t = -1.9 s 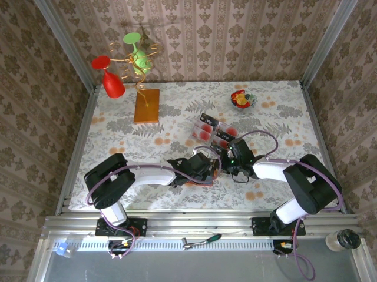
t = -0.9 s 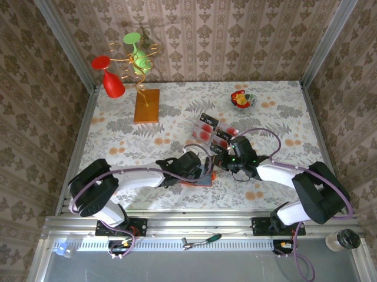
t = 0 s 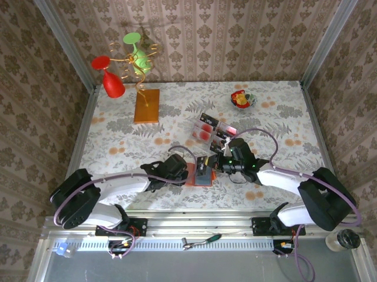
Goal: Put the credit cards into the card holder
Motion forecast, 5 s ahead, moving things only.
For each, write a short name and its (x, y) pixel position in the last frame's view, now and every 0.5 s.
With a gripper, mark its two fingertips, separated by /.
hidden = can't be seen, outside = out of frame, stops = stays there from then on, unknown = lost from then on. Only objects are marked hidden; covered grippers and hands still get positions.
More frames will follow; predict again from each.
black VIP card: (203, 166) (202, 167) (201, 167) (200, 168) (200, 169) (199, 171) (198, 174) (197, 174) (193, 174) stops
robot's right gripper: (206, 162)/(206, 163) (205, 164)/(205, 165) (203, 164)/(203, 164) (202, 164)/(203, 165) (201, 166)/(201, 166) (201, 169)/(202, 169) (201, 172)/(201, 173) (199, 172)/(200, 172) (193, 170)/(199, 171) (197, 171)/(198, 171) (197, 171)/(201, 172)

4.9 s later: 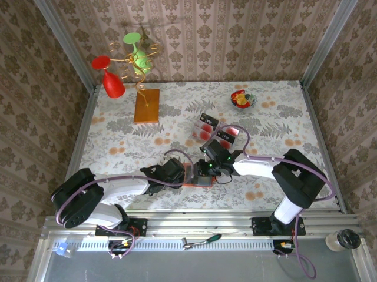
robot's left gripper: (165, 172)/(179, 176) (165, 172)/(179, 176) (165, 172)/(179, 176) (161, 168)/(176, 171) (158, 174)/(173, 176) (158, 174)/(173, 176) (158, 174)/(173, 176) (153, 173)/(168, 174) (158, 173)/(172, 175) stops
robot's right gripper: (195, 172)/(200, 172) (197, 170)/(197, 170) (191, 173)/(192, 173) (189, 173)/(190, 173) (191, 171)/(192, 171) (191, 176)/(192, 176) (190, 178)/(190, 178) (190, 178)/(190, 178) (193, 170)/(193, 170) stops

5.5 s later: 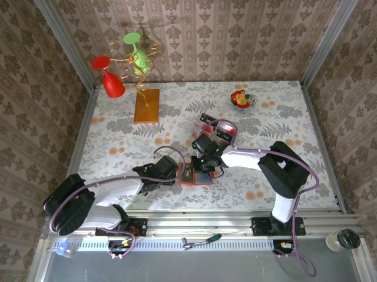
robot's left gripper: (156, 171)/(171, 173) (162, 162)/(177, 163) (179, 159)/(194, 162) (183, 161)/(197, 163) (181, 166)/(196, 169) (181, 168)/(195, 171) (182, 168)/(195, 171) (182, 168)/(195, 171) (182, 168)/(194, 171) (177, 163)/(191, 166) (158, 162)/(174, 163)
robot's right gripper: (193, 169)/(193, 169) (199, 161)/(200, 161) (207, 162)/(208, 162) (207, 163)/(207, 164) (206, 166)/(207, 166) (204, 167)/(204, 167) (200, 164)/(206, 164) (200, 164)/(208, 165) (199, 164)/(205, 166) (191, 161)/(201, 164) (180, 166)/(190, 169)

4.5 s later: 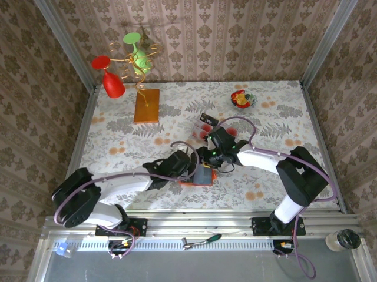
robot's left gripper: (177, 163)/(191, 166) (158, 162)/(174, 163) (156, 164)/(173, 165) (154, 163)/(175, 162) (150, 146)/(169, 135) (164, 122)/(180, 106) (168, 119)/(182, 102) (170, 119)/(185, 103) (159, 141)/(175, 129) (157, 156)/(176, 150) (165, 161)/(185, 161)
robot's right gripper: (192, 161)/(201, 164) (180, 166)/(191, 169) (179, 168)/(189, 171) (186, 165)/(191, 166) (189, 170)/(192, 170) (190, 172)/(192, 172) (189, 171)/(192, 172) (190, 171)/(192, 172) (190, 171)/(192, 172) (193, 168)/(196, 169) (206, 147)/(212, 147)

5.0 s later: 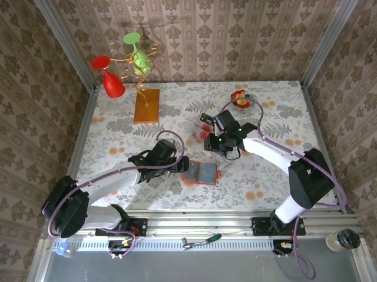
black VIP card: hidden hidden (212, 150) (209, 149) (208, 147) (206, 149) (201, 159) (197, 166) stops
robot's left gripper: (165, 161)/(185, 161) (164, 160)/(184, 160) (164, 160)/(184, 160) (164, 160)/(184, 160) (162, 159)/(182, 159) (159, 158)/(179, 157) (159, 161)/(180, 161) (160, 162)/(180, 163) (162, 166)/(183, 169) (163, 169)/(184, 173) (165, 167)/(185, 172)
robot's right gripper: (206, 147)/(212, 147) (215, 145)/(222, 143) (218, 148)/(223, 145) (218, 148)/(218, 148) (212, 141)/(212, 141) (207, 148)/(207, 148) (202, 162)/(202, 162) (200, 166)/(200, 166) stops

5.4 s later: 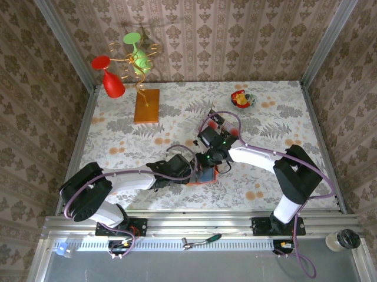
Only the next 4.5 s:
black VIP card: (197, 166) (203, 166) (204, 165) (203, 164) (202, 165) (202, 166) (202, 170) stops
robot's right gripper: (198, 165)/(199, 165) (207, 164)/(207, 164) (206, 163)/(206, 163) (206, 164)/(206, 164) (204, 163)/(205, 163) (204, 166)/(204, 166) (204, 170)/(204, 170) (204, 172)/(205, 172) stops

